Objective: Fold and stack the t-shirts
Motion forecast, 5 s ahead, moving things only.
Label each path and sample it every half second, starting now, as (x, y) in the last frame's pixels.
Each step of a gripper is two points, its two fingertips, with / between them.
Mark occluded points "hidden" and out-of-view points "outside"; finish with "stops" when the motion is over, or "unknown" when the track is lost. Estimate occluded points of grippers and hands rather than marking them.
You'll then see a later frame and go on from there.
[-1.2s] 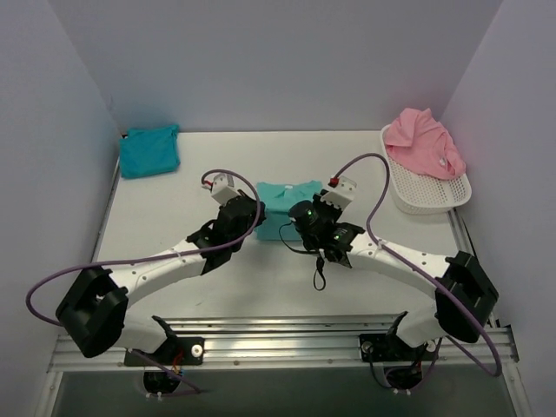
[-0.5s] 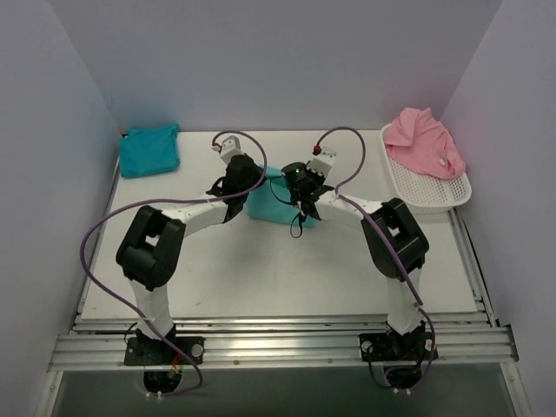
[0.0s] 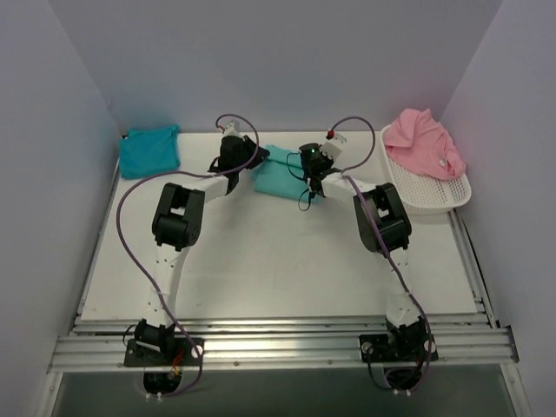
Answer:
light turquoise folded t-shirt: (288, 174) (298, 168) (298, 168) (298, 168) (298, 166) (307, 155) (312, 155) (312, 155) (312, 155) (313, 155) (316, 152)
robot's left gripper: (265, 152)/(268, 151) (251, 137)/(264, 128) (241, 144)/(255, 134) (239, 170)/(253, 160) (238, 169)/(253, 160) (238, 170)/(253, 161) (244, 175)/(260, 167) (261, 184)/(276, 174) (273, 180)/(286, 166) (290, 175)/(302, 158) (293, 163)/(303, 147)
robot's right gripper: (316, 163)/(318, 164) (322, 125)/(343, 142) (325, 102)/(328, 103) (300, 145)/(301, 146) (304, 142)/(305, 143) (319, 141)/(320, 141) (309, 115)/(324, 126) (324, 85)/(344, 92) (382, 137)/(401, 145) (381, 153)/(401, 164) (391, 163)/(412, 173)

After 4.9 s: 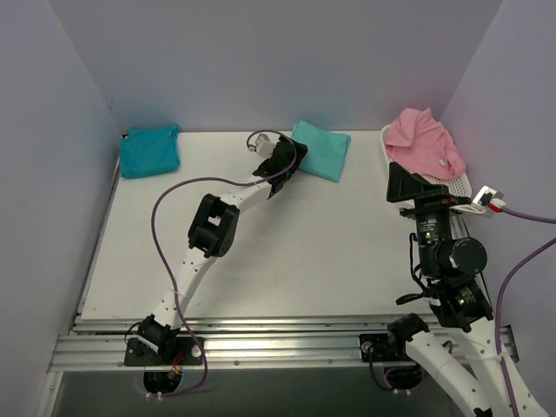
light turquoise folded t-shirt: (318, 152) (298, 149) (253, 146) (218, 137) (167, 132) (156, 140) (145, 148) (140, 152) stops
dark teal folded t-shirt: (149, 152) (149, 152) (149, 152) (149, 152) (148, 153) (143, 159) (137, 164) (135, 167) stops
robot's left gripper: (292, 164)/(304, 147) (269, 147)/(269, 147) (227, 137)/(227, 137) (198, 117)/(198, 117) (146, 114)/(146, 114) (127, 136)/(127, 136) (112, 148)/(112, 148) (92, 170)/(107, 151) (86, 162)/(99, 138) (134, 153)/(155, 129) (148, 207)/(176, 191)
robot's right gripper: (391, 162)/(412, 172) (398, 168)/(419, 177) (401, 173)/(420, 181) (407, 183)/(424, 190) (407, 185)/(424, 192) (403, 185)/(420, 192) (400, 184)/(418, 192) (401, 183)/(419, 192) (399, 181)/(417, 191) (383, 171)/(405, 185) (354, 182)/(380, 196)

